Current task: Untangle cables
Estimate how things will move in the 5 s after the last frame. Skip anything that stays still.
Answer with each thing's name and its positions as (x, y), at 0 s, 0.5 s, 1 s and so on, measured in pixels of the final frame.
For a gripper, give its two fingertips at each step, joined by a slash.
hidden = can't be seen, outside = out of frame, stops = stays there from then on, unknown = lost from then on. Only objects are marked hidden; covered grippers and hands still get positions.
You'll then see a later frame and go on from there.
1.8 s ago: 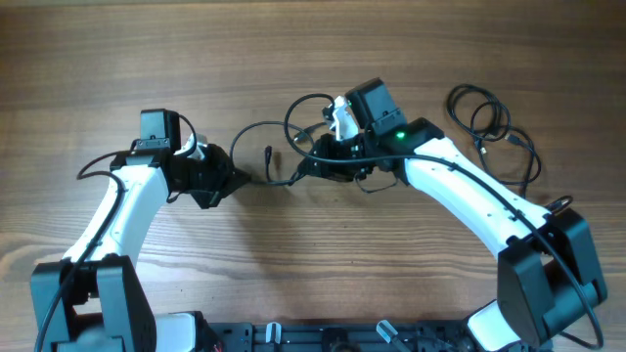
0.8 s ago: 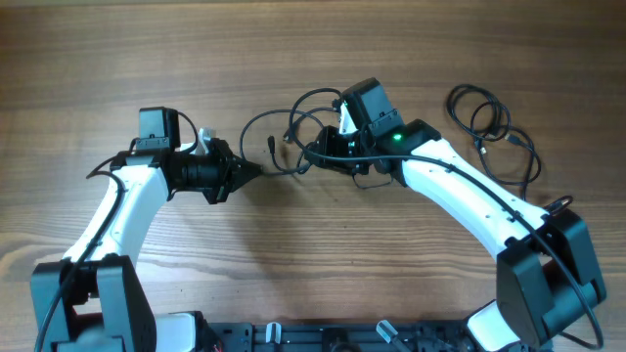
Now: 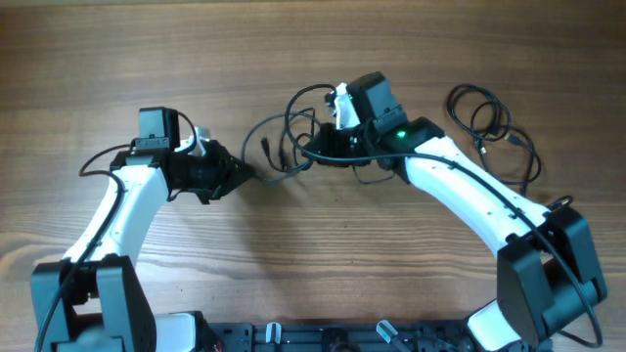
short black looped cable: (284, 146) (279, 138) (280, 138) (282, 137) (281, 136) (279, 131) (275, 125) (275, 122) (278, 122) (281, 123) (288, 117)
robot's left gripper: (249, 175)/(253, 169) (270, 169)/(275, 153) (275, 167)/(278, 153) (298, 161)/(300, 151) (292, 161)/(295, 148) (287, 148)/(288, 142) (281, 143)/(281, 143) (269, 141)/(269, 140) (274, 138)/(274, 138) (275, 141)/(280, 135) (276, 149)/(281, 136)
robot's right gripper: (305, 152)/(306, 153) (301, 144)/(302, 145) (301, 142)/(302, 144) (300, 145)/(301, 147) (299, 145)/(300, 146) (295, 146)/(296, 148) (279, 146)/(302, 154) (284, 139)/(299, 142) (294, 140)/(303, 142) (293, 144)/(294, 144) (298, 131)/(298, 131)

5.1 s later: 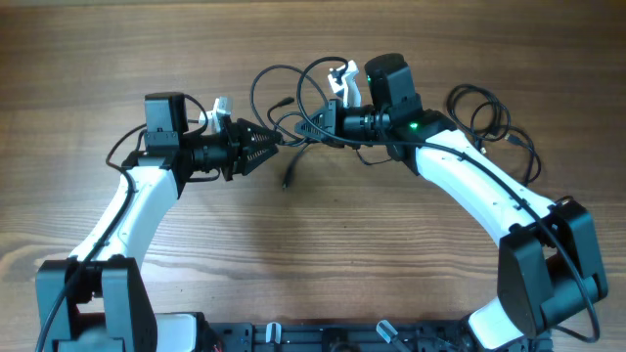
short black looped cable: (290, 115) (291, 114) (286, 117) (328, 116) (316, 115) (299, 115) (304, 113) stops
robot's left gripper: (277, 148)/(280, 137) (278, 136)/(278, 135) (267, 133)/(268, 133) (217, 138)/(217, 138) (235, 164)/(236, 154) (290, 157)/(292, 146) (290, 146)/(292, 134) (289, 136)/(289, 136) (290, 135)/(291, 129) (293, 144)/(293, 144) (288, 144)/(292, 135)
robot's right gripper: (297, 129)/(298, 129) (297, 127)/(297, 127) (297, 137)/(297, 137) (341, 136)/(341, 136) (324, 128)/(324, 128) (306, 136)/(306, 136) stops

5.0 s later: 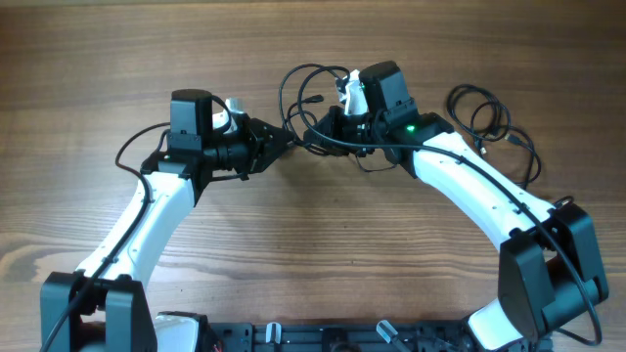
short black looped cable: (306, 112) (308, 112) (310, 111) (309, 112) (307, 113) (306, 114) (306, 117) (299, 137) (336, 119) (319, 128) (292, 128)
robot's left gripper: (288, 144)/(292, 135) (285, 143)/(289, 136) (288, 138)/(291, 132) (296, 139)/(296, 139) (285, 147)/(291, 135) (279, 143)/(286, 132) (287, 138)/(290, 132) (289, 139)/(289, 139) (189, 161)/(189, 161) (214, 175)/(222, 150) (286, 158)/(290, 151)
robot's right gripper: (306, 137)/(306, 137) (306, 136)/(307, 136) (307, 135)/(307, 136) (307, 136)/(307, 136) (306, 137)/(306, 137) (306, 137)/(306, 137) (306, 137)/(306, 138) (306, 139)/(306, 139) (367, 107)/(368, 107) (354, 114)/(354, 114) (309, 126)/(310, 126)

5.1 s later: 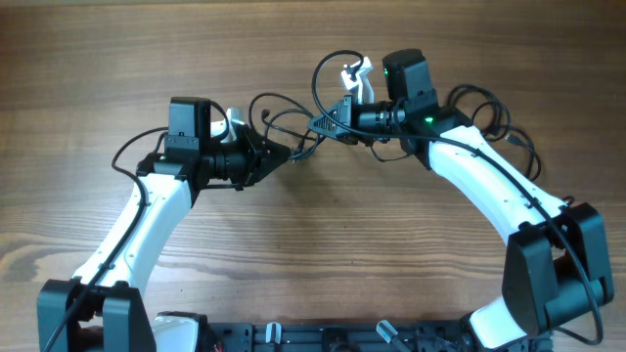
short black looped cable: (288, 127) (290, 133) (291, 134) (292, 133) (297, 128) (306, 126) (307, 132) (305, 133) (302, 132) (309, 141) (348, 157)
robot's left gripper: (287, 156)/(290, 152) (282, 163)/(292, 145) (272, 160)/(278, 148) (262, 171)/(270, 159) (269, 154)/(277, 143) (283, 150)/(291, 140) (299, 157)/(299, 156) (274, 157)/(274, 156) (288, 162)/(292, 155) (295, 165)/(295, 165) (191, 190)/(191, 190)
robot's right gripper: (310, 126)/(310, 126) (313, 123)/(313, 123) (313, 122)/(313, 123) (313, 122)/(313, 122) (314, 121)/(314, 121) (315, 121)/(315, 121) (315, 121)/(316, 121) (314, 122)/(314, 122) (314, 121)/(315, 122) (315, 122)/(315, 122) (425, 106)/(425, 106)

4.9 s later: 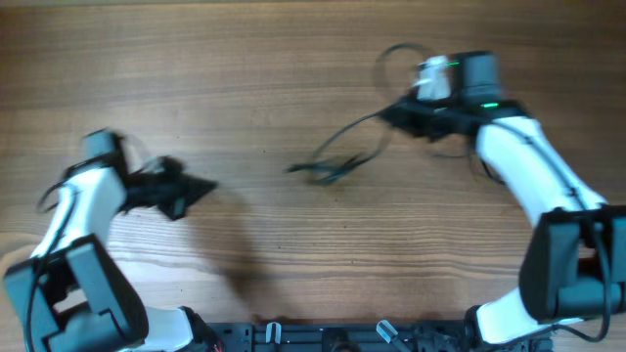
short black looped cable: (341, 158) (376, 150) (335, 147) (303, 144) (302, 141) (300, 139) (302, 138) (306, 137) (303, 141) stops
robot's left gripper: (216, 185)/(216, 185) (173, 209)/(173, 189) (259, 200)/(270, 175) (283, 185)/(291, 165) (293, 190)/(300, 176) (287, 175)/(296, 156) (301, 182)/(312, 165) (316, 175)/(327, 161) (284, 172)/(302, 164) (310, 176)/(329, 177) (318, 169)/(326, 168)
robot's right gripper: (389, 114)/(389, 114) (412, 116)/(413, 116) (324, 109)/(324, 109) (324, 99)/(325, 99) (327, 97)/(327, 97) (327, 100)/(327, 101) (320, 103)/(320, 103) (320, 105)/(320, 105) stops

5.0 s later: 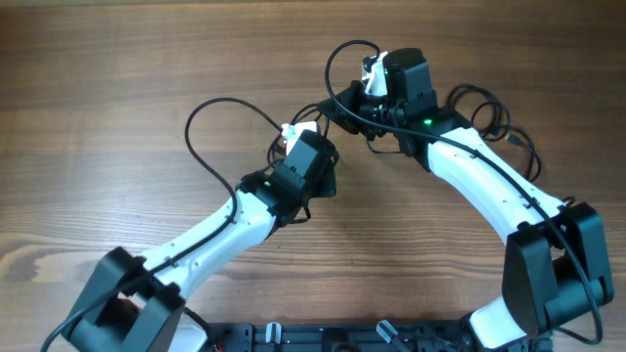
short black looped cable: (298, 141) (290, 145) (244, 147) (225, 144) (254, 161) (257, 166) (251, 165) (314, 158) (330, 156) (330, 156) (395, 150)
robot's left gripper: (318, 169)/(326, 168) (253, 159)/(253, 159) (135, 175)/(135, 175) (183, 173)/(183, 173) (241, 167)/(247, 163) (208, 180)/(243, 156) (189, 181)/(220, 153) (186, 187)/(217, 158) (189, 193)/(220, 165) (204, 190)/(238, 165) (204, 190)/(238, 165)
robot's right gripper: (320, 108)/(320, 108) (340, 113)/(340, 114) (420, 101)/(420, 101) (369, 128)/(383, 135) (337, 137)/(359, 142) (303, 144)/(326, 144) (270, 160)/(286, 162) (355, 152)/(365, 156) (383, 128)/(391, 131) (341, 154)/(343, 154) (423, 142)/(428, 144)

